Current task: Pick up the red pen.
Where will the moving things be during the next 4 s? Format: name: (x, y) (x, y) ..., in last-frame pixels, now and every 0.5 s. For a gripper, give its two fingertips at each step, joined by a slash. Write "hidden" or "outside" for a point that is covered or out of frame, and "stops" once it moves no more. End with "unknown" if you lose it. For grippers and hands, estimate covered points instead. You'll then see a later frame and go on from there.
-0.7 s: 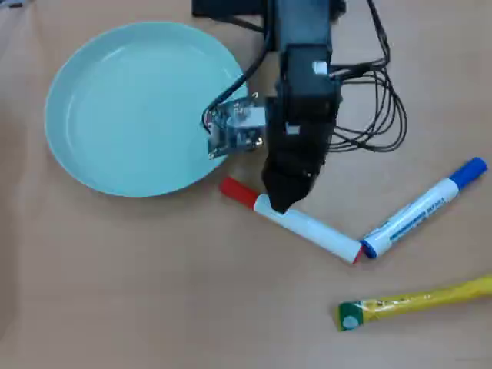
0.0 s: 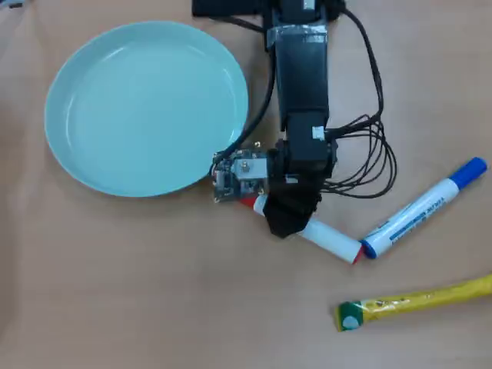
white marker with red cap: (292, 220) (292, 221) (293, 222) (307, 206) (341, 164) (376, 122) (368, 77) (360, 61) (359, 56)
white marker with blue cap: (424, 208) (424, 208) (424, 208) (426, 206) (432, 199) (437, 192) stops
black robot gripper: (282, 235)/(289, 208) (285, 235)/(291, 211) (289, 235)/(293, 213) (304, 222)/(307, 203) (336, 190)/(337, 173) (369, 158)/(367, 143) (366, 118)/(365, 106) (359, 103)/(359, 91) (359, 98)/(358, 87)

